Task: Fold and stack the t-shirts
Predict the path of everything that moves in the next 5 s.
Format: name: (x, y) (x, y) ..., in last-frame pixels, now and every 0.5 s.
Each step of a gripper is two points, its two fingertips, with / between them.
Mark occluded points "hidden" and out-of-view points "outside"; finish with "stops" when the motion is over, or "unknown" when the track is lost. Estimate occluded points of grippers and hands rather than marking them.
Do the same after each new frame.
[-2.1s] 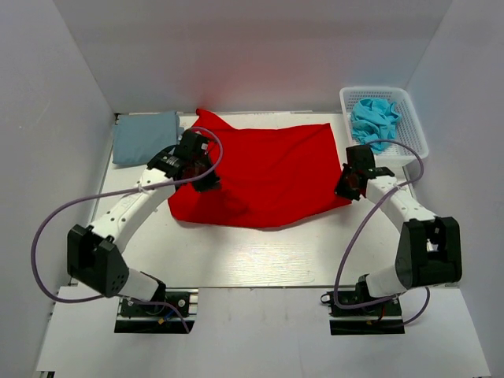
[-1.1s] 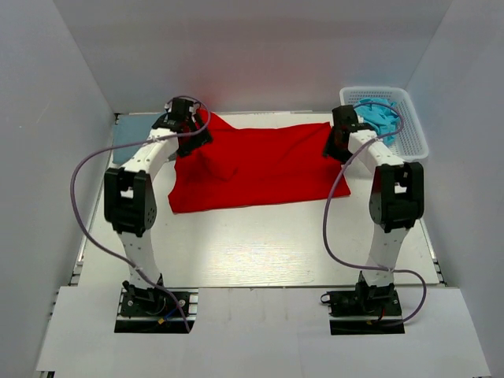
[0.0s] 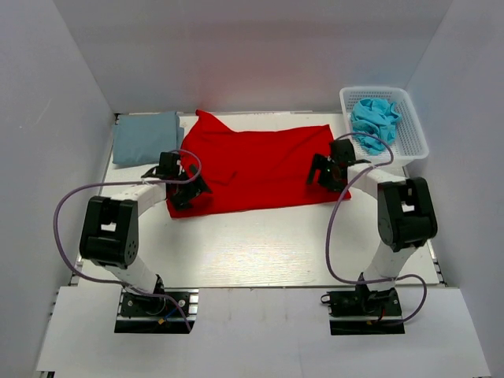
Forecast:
red t-shirt: (255, 169) (251, 200) (249, 206) stops
robot's left gripper: (191, 206)/(210, 193) (186, 235)/(205, 221) (199, 226)/(219, 216) (206, 224)/(226, 215) (207, 217)/(224, 207) (217, 213)/(217, 213) (209, 215)/(219, 210) (207, 222)/(219, 215) (210, 213)/(217, 209) (215, 211)/(215, 211) (221, 187)/(221, 187)
robot's right gripper: (307, 184)/(328, 191) (303, 228)/(325, 232) (305, 204)/(328, 209) (305, 207)/(328, 212) stops

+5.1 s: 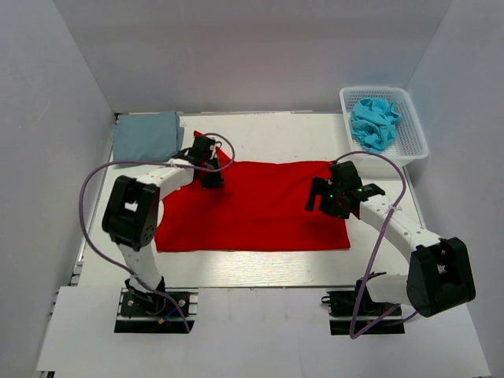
red t-shirt: (250, 205) (250, 205) (249, 212) (247, 219) (246, 225) (246, 225) (246, 225) (246, 225) (246, 225) (247, 228) (249, 234)
robot's left gripper: (223, 186)/(223, 186) (212, 182)/(234, 180) (188, 227)/(211, 219) (185, 262)/(206, 246) (182, 177)/(204, 164) (171, 158)/(189, 149) (190, 153)/(190, 153) (189, 159)/(189, 159) (187, 158)/(187, 158) (183, 162)/(183, 162) (176, 216)/(176, 216)
robot's right gripper: (306, 208)/(329, 214) (306, 208)/(328, 213) (305, 219)/(327, 223) (303, 235)/(325, 239) (299, 179)/(323, 184) (308, 168)/(330, 173) (308, 163)/(330, 168) (312, 166)/(332, 172) (321, 173)/(324, 174) (329, 169)/(329, 169) (336, 184)/(336, 184)

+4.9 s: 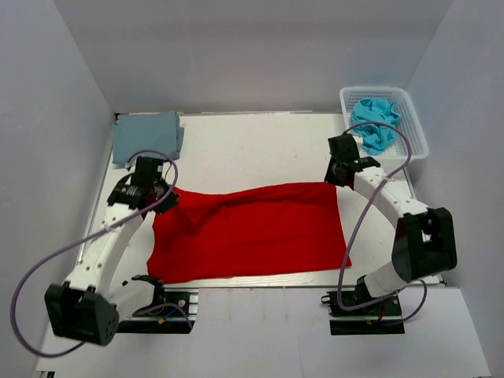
red t-shirt: (249, 232) (250, 240) (250, 240) (250, 240) (249, 220) (238, 184) stops
robot's left gripper: (176, 202)/(176, 202) (180, 253)/(180, 253) (172, 266)/(192, 244) (182, 242)/(201, 224) (203, 183)/(222, 169) (262, 129)/(277, 123) (235, 127)/(254, 119) (163, 205)/(184, 190) (173, 230)/(184, 218) (181, 231)/(191, 219) (186, 244)/(186, 244)
robot's right gripper: (334, 180)/(334, 180) (339, 198)/(339, 198) (336, 208)/(348, 211) (310, 205)/(333, 210) (287, 224)/(307, 225) (256, 276)/(270, 266) (250, 254)/(270, 247) (240, 254)/(263, 253) (235, 251)/(255, 253) (238, 254)/(244, 255) (243, 256)/(243, 256)

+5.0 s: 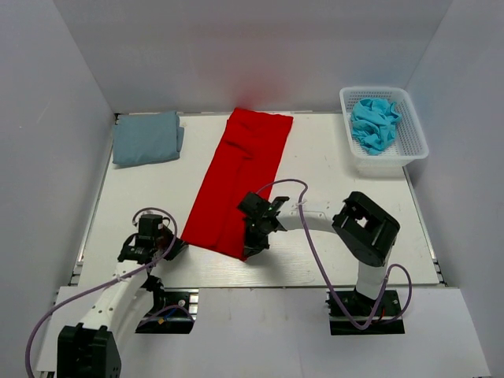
red t-shirt: (238, 184) (241, 186) (245, 187) (245, 187) (245, 183) (248, 165) (250, 159) (251, 154) (251, 154) (251, 154) (249, 159)
robot's left gripper: (186, 245)/(186, 245) (183, 247)/(196, 233) (196, 252)/(207, 241) (202, 252)/(203, 252) (199, 235)/(199, 235) (205, 192)/(205, 192) (216, 154)/(216, 154) (221, 143)/(235, 135) (202, 158)/(221, 149) (205, 175)/(218, 170) (212, 184)/(212, 184)
robot's right gripper: (243, 256)/(243, 256) (251, 256)/(251, 256) (266, 259)/(266, 259) (265, 259)/(265, 259) (261, 249)/(261, 249) (261, 202)/(261, 202) (271, 174)/(271, 174) (269, 151)/(283, 159) (274, 167)/(293, 176) (264, 190)/(282, 197) (274, 203)/(274, 203)

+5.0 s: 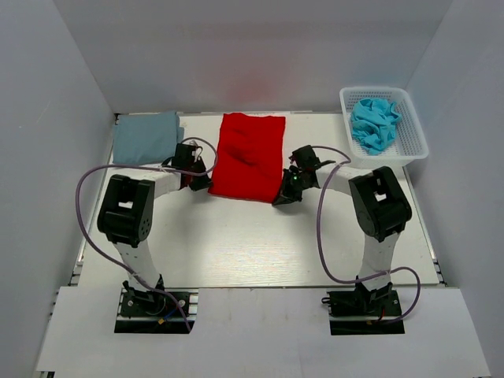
red t-shirt: (249, 158) (244, 171) (244, 178) (244, 171) (242, 167) (242, 167) (241, 169) (244, 193) (247, 217) stops
robot's left gripper: (212, 184)/(212, 184) (212, 198)/(212, 198) (212, 177)/(212, 177) (206, 158)/(206, 158) (199, 142)/(214, 127) (216, 146)/(233, 136) (224, 147)/(240, 140) (214, 183)/(232, 175) (198, 183)/(219, 174) (208, 232)/(231, 225) (215, 226)/(230, 222)
robot's right gripper: (274, 203)/(274, 203) (280, 205)/(280, 205) (274, 170)/(274, 170) (275, 147)/(275, 147) (266, 134)/(282, 142) (257, 141)/(272, 148) (252, 163)/(265, 170) (256, 189)/(271, 194) (263, 199)/(280, 200) (274, 195)/(293, 196) (279, 196)/(298, 198)

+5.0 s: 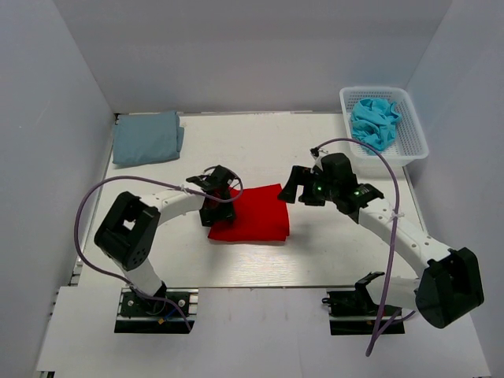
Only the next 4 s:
red t-shirt: (250, 215) (250, 209) (228, 156) (195, 113) (172, 107) (160, 116) (151, 130) stops
robot's left gripper: (214, 226)/(230, 222) (226, 211)/(227, 211) (212, 149)/(212, 149) (183, 107)/(183, 108) (155, 97)/(156, 97) (139, 105)/(139, 105) (118, 118)/(142, 123) (117, 115)/(142, 114) (203, 170)/(228, 170)
robot's right gripper: (278, 196)/(298, 198) (281, 200)/(300, 202) (283, 198)/(302, 200) (281, 188)/(301, 189) (273, 186)/(293, 188) (268, 183)/(287, 186) (265, 180)/(284, 183) (267, 181)/(287, 184) (292, 206)/(313, 208)

